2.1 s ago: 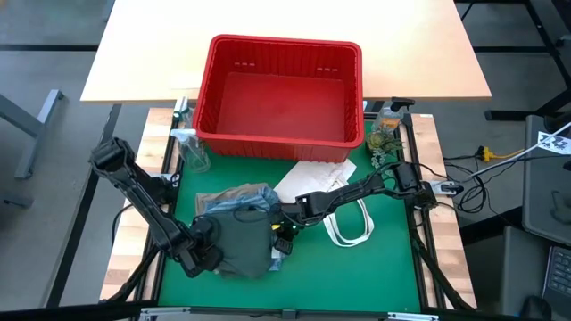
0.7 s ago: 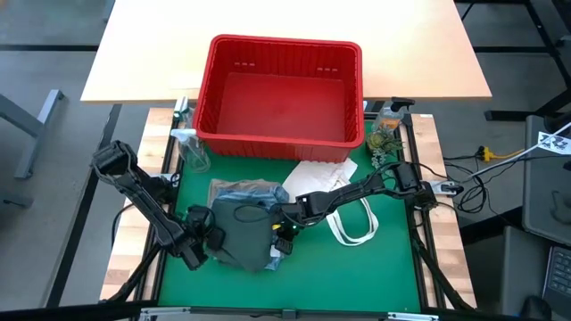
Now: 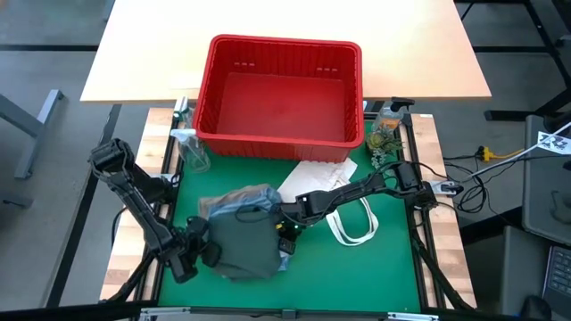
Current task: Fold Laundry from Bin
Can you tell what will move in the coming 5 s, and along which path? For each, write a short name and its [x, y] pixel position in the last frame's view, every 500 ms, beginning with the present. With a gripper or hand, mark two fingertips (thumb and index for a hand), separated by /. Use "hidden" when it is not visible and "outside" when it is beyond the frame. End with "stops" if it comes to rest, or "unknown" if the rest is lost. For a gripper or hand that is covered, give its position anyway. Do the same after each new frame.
folded dark green shirt: [244, 243] [244, 241] [247, 240] [249, 239] [250, 241] [251, 242] [251, 240] [252, 238] [254, 237] stops
folded light blue shirt: [249, 229] [251, 227] [252, 227] [254, 227] [255, 229] [255, 229] [256, 227] [256, 225] [259, 223] stops
folded grey-brown shirt: [239, 226] [242, 226] [244, 225] [246, 225] [247, 226] [248, 228] [248, 228] [248, 227] [251, 227] stops
robot's left gripper: [207, 244]/[216, 249] [209, 237]/[218, 240] [214, 236]/[223, 239] [220, 236]/[228, 238] [228, 234]/[229, 235] [231, 240]/[232, 240] [232, 239]/[233, 239] [234, 236]/[236, 237] [238, 234]/[239, 235] [233, 236]/[236, 238] [229, 233]/[236, 237]
robot's right gripper: [284, 242]/[284, 242] [284, 242]/[284, 242] [282, 242]/[282, 242] [281, 242]/[281, 242] [279, 242]/[279, 242] [275, 243]/[275, 243] [273, 241]/[273, 241] [272, 239]/[272, 239] [274, 236]/[274, 236] [278, 234]/[279, 233] [279, 234]/[279, 234]

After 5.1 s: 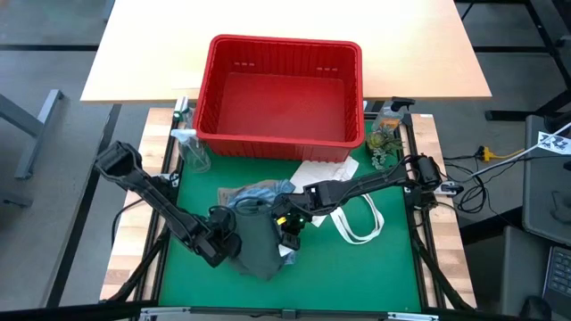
folded dark green shirt: [256, 241] [257, 240] [261, 240] [259, 238] [257, 225] [255, 210] [254, 185] [256, 148] [262, 118] [267, 97] [270, 91]
folded light blue shirt: [261, 223] [263, 223] [267, 223] [265, 221] [262, 209] [259, 194] [258, 169] [261, 133] [267, 104] [271, 86] [273, 83]
folded grey-brown shirt: [253, 224] [256, 222] [260, 221] [258, 223] [256, 211] [254, 197] [253, 173] [255, 137] [261, 109] [266, 91] [267, 88]
robot's left gripper: [229, 233]/[236, 237] [234, 229]/[241, 233] [241, 229]/[244, 231] [242, 232]/[243, 233] [245, 222]/[246, 223] [245, 209]/[246, 209] [242, 179]/[244, 180] [246, 145]/[247, 145] [254, 121]/[255, 121] [260, 97]/[261, 97] [257, 93]/[259, 93]
robot's right gripper: [280, 234]/[280, 234] [280, 234]/[280, 234] [285, 236]/[285, 235] [278, 237]/[278, 237] [275, 231]/[275, 230] [269, 223]/[269, 222] [266, 195]/[266, 195] [265, 165]/[265, 164] [268, 137]/[268, 137] [275, 107]/[275, 107] [274, 100]/[274, 100]

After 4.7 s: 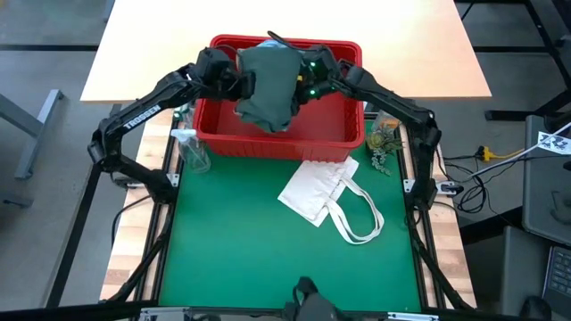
folded dark green shirt: [269, 89] [270, 93] [272, 100] [274, 106] [278, 110] stops
folded light blue shirt: [272, 78] [273, 86] [274, 94] [276, 101] [278, 104] stops
folded grey-brown shirt: [267, 85] [267, 91] [267, 97] [268, 102] stops
hand on the left: outside outside outside [227, 314]/[216, 303] [220, 315]/[209, 305] [214, 317]/[204, 308] outside outside [237, 292]/[225, 279] [230, 304]/[219, 293] outside
hand on the right: outside [310, 309]/[325, 300] [314, 302]/[328, 292] [320, 295]/[334, 284] [335, 290]/[349, 279] [347, 286]/[361, 276] outside outside [305, 278]/[319, 269] [321, 297]/[335, 286] outside
robot's left gripper: [259, 93]/[260, 93] [255, 102]/[256, 102] [247, 114]/[249, 114] [242, 114]/[248, 116] [237, 107]/[243, 108] [250, 92]/[255, 94] [267, 105]/[271, 110] [264, 100]/[269, 104] [261, 105]/[265, 108] [259, 89]/[264, 92] [276, 107]/[280, 112]
robot's right gripper: [273, 102]/[273, 102] [279, 101]/[279, 101] [294, 110]/[294, 110] [297, 108]/[299, 106] [314, 95]/[319, 92] [313, 81]/[318, 78] [293, 109]/[296, 103] [284, 104]/[288, 100] [281, 106]/[285, 102] [288, 88]/[292, 83] [285, 118]/[288, 112]

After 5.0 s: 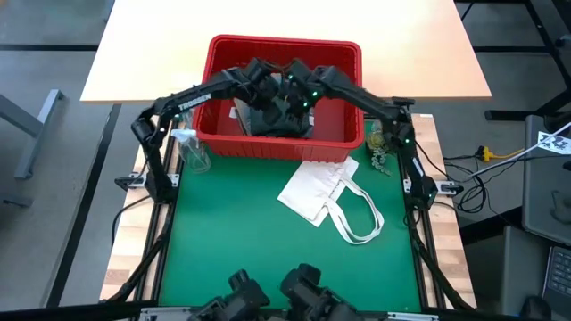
hand on the left: outside outside outside [239, 312]/[227, 302] [235, 299]/[223, 287] [229, 301]/[217, 290] outside outside outside outside outside
hand on the right: outside outside [315, 318]/[327, 310] [321, 314]/[334, 305] [332, 295]/[340, 284] [339, 299]/[347, 287] outside outside outside outside outside
robot's left gripper: [276, 107]/[280, 112] [268, 125]/[272, 130] [265, 117]/[269, 121] [264, 88]/[269, 93] [260, 93]/[265, 97] [251, 77]/[256, 82] [217, 54]/[223, 60] [173, 76]/[174, 78] [160, 118]/[160, 118] [186, 148]/[186, 148] [207, 164]/[207, 164]
robot's right gripper: [285, 118]/[288, 112] [288, 136]/[290, 131] [290, 126]/[292, 120] [289, 98]/[292, 92] [294, 101]/[297, 96] [302, 84]/[306, 78] [343, 61]/[347, 53] [381, 73]/[381, 72] [389, 106]/[389, 105] [352, 162]/[352, 162] [352, 172]/[352, 171]

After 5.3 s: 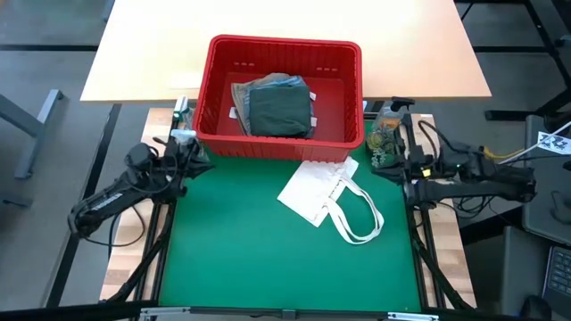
robot's left gripper: [215, 166]/[215, 166] [219, 172]/[219, 172] [219, 174]/[219, 174] [219, 174]/[219, 174] [219, 174]/[219, 174] [215, 189]/[215, 189] [213, 193]/[213, 194] [213, 194]/[213, 194] [211, 201]/[211, 201] [214, 195]/[214, 195] [224, 172]/[224, 173]
robot's right gripper: [369, 172]/[369, 171] [362, 184]/[362, 184] [356, 189]/[356, 188] [356, 189]/[356, 188] [356, 189]/[356, 188] [358, 187]/[358, 187] [358, 187]/[358, 186] [358, 187]/[358, 186] [358, 187]/[358, 186] [357, 184]/[357, 183] [357, 180]/[357, 179]

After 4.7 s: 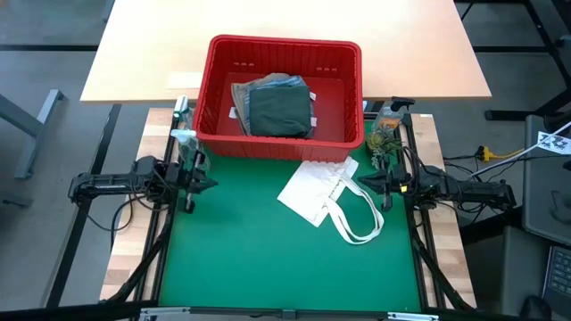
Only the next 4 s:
robot's left gripper: [218, 186]/[218, 186] [227, 174]/[227, 175] stops

